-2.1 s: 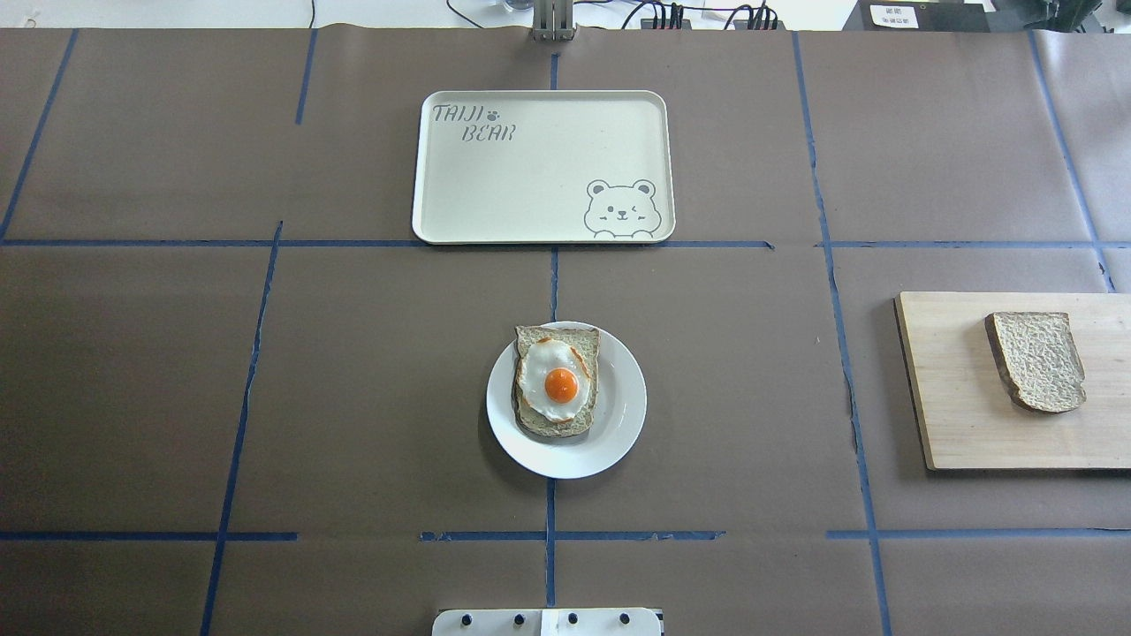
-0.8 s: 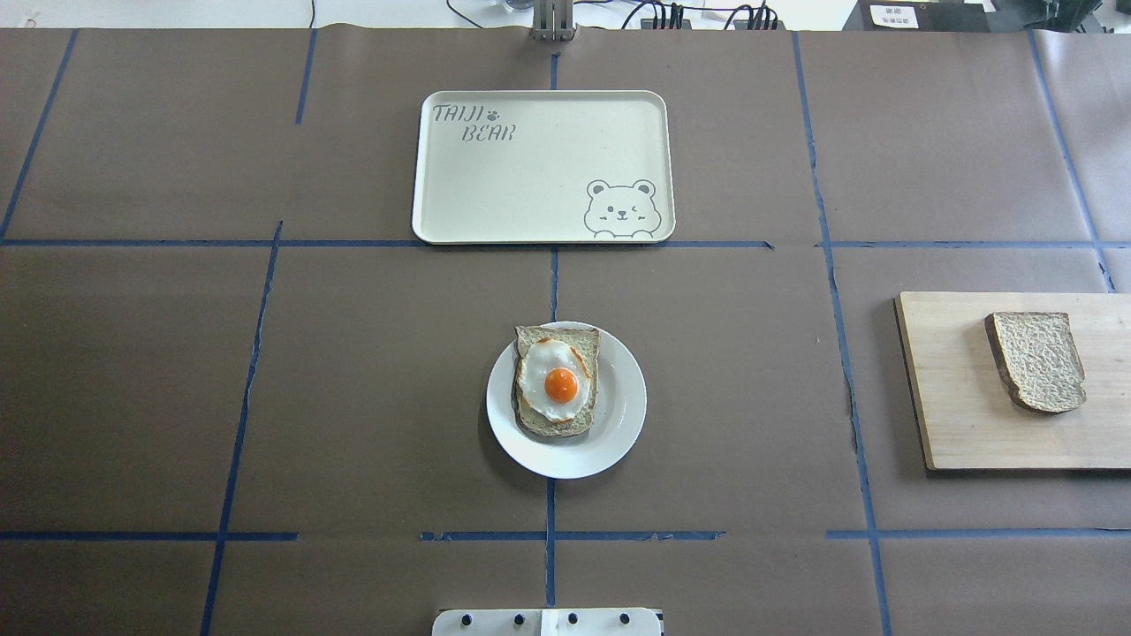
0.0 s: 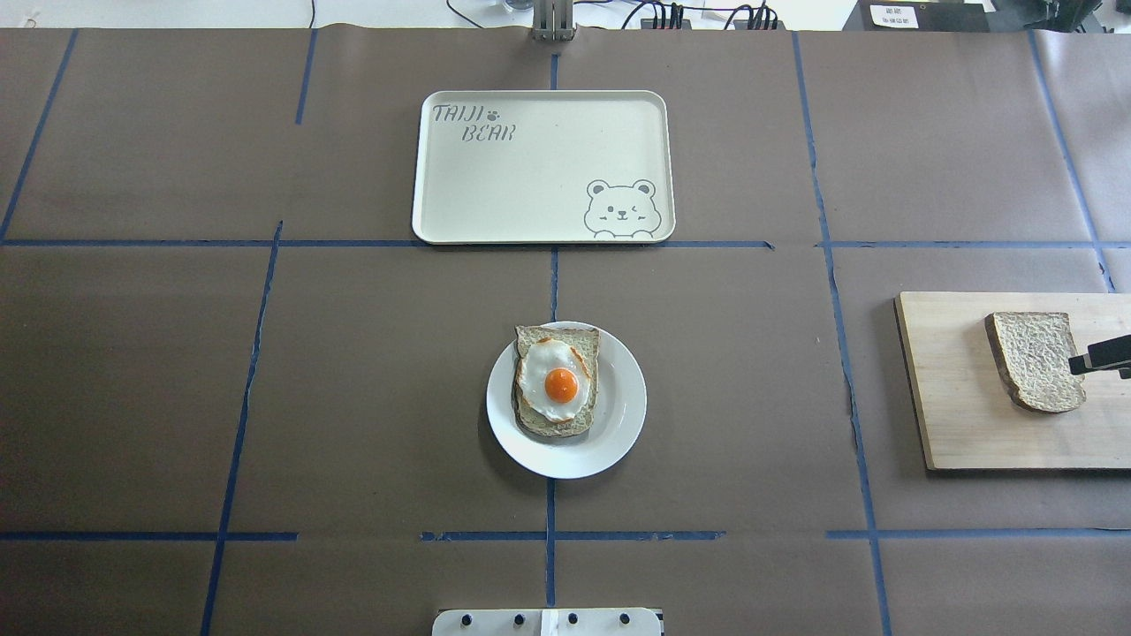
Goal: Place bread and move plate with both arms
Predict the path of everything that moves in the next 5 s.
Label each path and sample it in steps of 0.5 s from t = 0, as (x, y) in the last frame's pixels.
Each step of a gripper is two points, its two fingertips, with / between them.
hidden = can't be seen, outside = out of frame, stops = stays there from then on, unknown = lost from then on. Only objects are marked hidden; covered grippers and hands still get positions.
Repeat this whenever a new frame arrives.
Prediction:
plain bread slice: (1036, 360) (1036, 360) (1036, 360) (1036, 360) (1033, 360) (1010, 356) stops
robot's right gripper: (1074, 366)/(1119, 370) (1054, 377)/(1098, 381) (1055, 383)/(1096, 386) (1051, 383)/(1087, 387) (1060, 384)/(1068, 385) (1052, 378)/(1057, 379) (1044, 369)/(1045, 369) (1052, 373)/(1053, 373) (1045, 369)/(1071, 373) (1039, 367)/(1065, 371) (1034, 369)/(1061, 373)

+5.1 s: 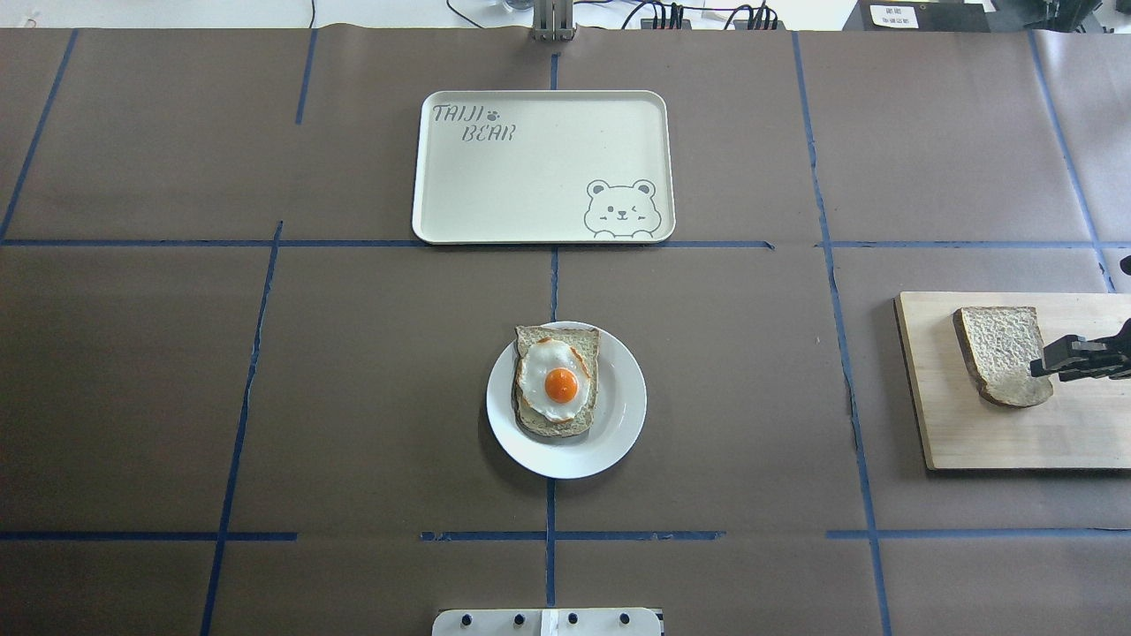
plain bread slice: (1004, 355) (1004, 355) (1003, 355) (997, 355) (989, 350) (972, 327) (906, 285) (790, 239) (604, 279) (555, 320) (550, 352)
robot's right gripper: (1034, 369)/(1060, 373) (1028, 374)/(1054, 378) (1032, 378)/(1045, 379) (1036, 379)/(1039, 379) (1036, 372)/(1038, 373) (1025, 351)/(1026, 351) (965, 296)/(965, 297) (796, 250)/(797, 251) (623, 308)/(624, 309) (573, 364)/(574, 364) (576, 383)/(577, 383)

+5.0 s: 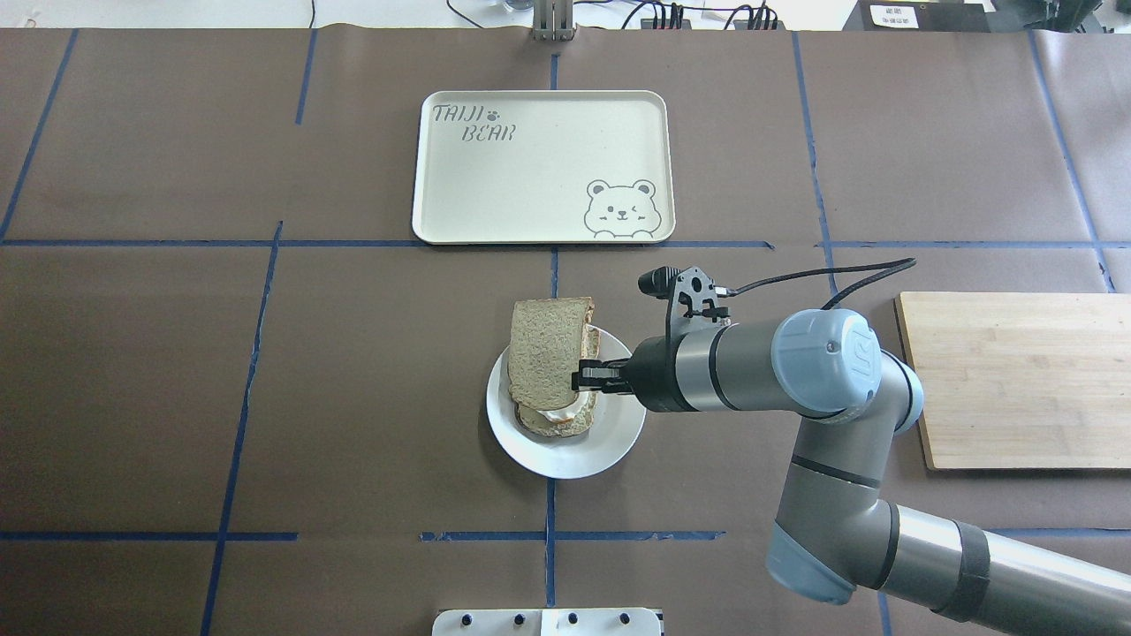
robot's left gripper: outside outside outside outside outside outside outside outside outside/(54, 240) (199, 301)/(250, 305) (342, 342)/(386, 332)
robot's right gripper: (576, 382)/(577, 382) (578, 397)/(579, 397) (581, 402)/(582, 402) (573, 392)/(600, 393) (639, 315)/(698, 321) (801, 242)/(863, 236) (1043, 265)/(1099, 240) outside outside stops

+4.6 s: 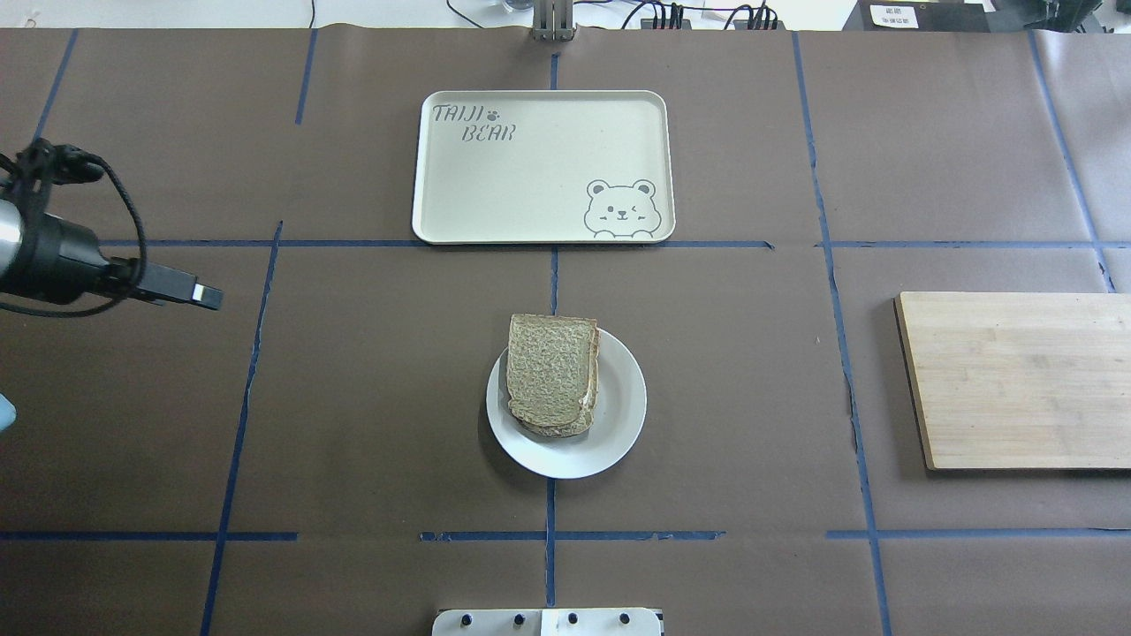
plain bread slice: (551, 369) (551, 369) (551, 369) (551, 369) (552, 369) (554, 369) (556, 369) (565, 368) (569, 355) (569, 332) (551, 245)
white round plate: (565, 399) (565, 399) (565, 399) (565, 399) (566, 399) (567, 399) (568, 399) (576, 396) (579, 385) (578, 364) (564, 275)
bread slice with fried egg: (557, 380) (557, 380) (557, 380) (557, 380) (557, 380) (558, 380) (559, 380) (567, 377) (571, 366) (571, 345) (555, 259)
robot's left gripper: (215, 306)/(266, 309) (357, 347)/(400, 335) (450, 385)/(485, 370) (481, 403)/(507, 393) (488, 406)/(513, 396) (496, 405)/(516, 397) (510, 402)/(521, 397) (520, 399)/(522, 399) (524, 394)/(526, 393) (520, 351)/(522, 350) (508, 260)/(510, 258)

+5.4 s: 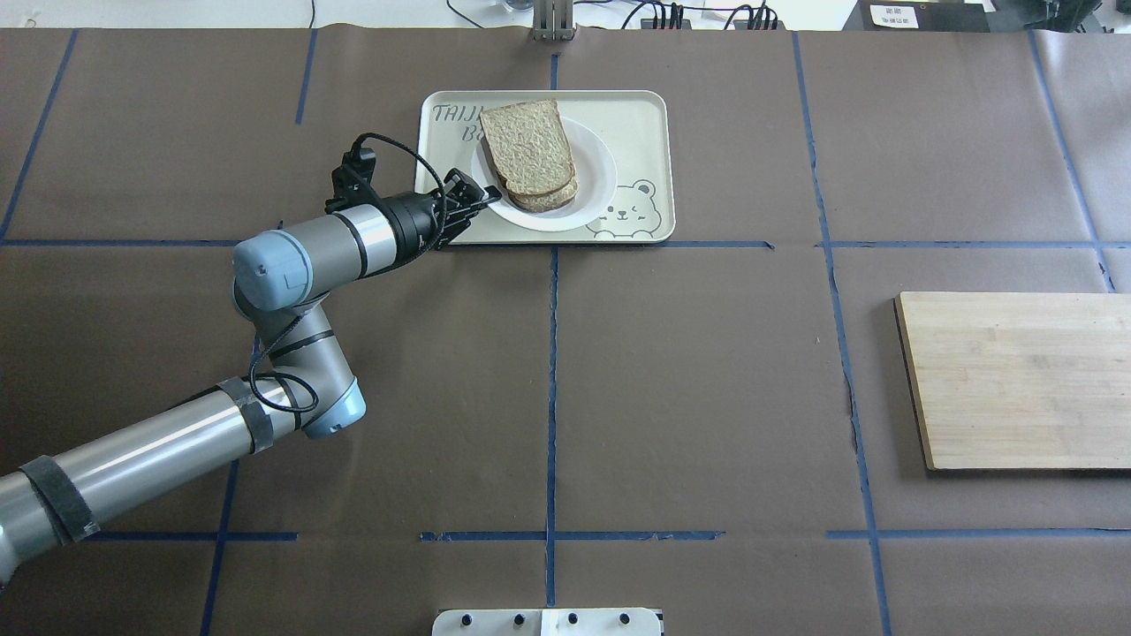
robot's left gripper: (500, 190)/(501, 188) (494, 174)/(495, 172) (473, 184)/(492, 159) (403, 169)/(436, 126) (281, 137)/(322, 98) (135, 139)/(184, 129) outside/(47, 143) outside outside outside outside

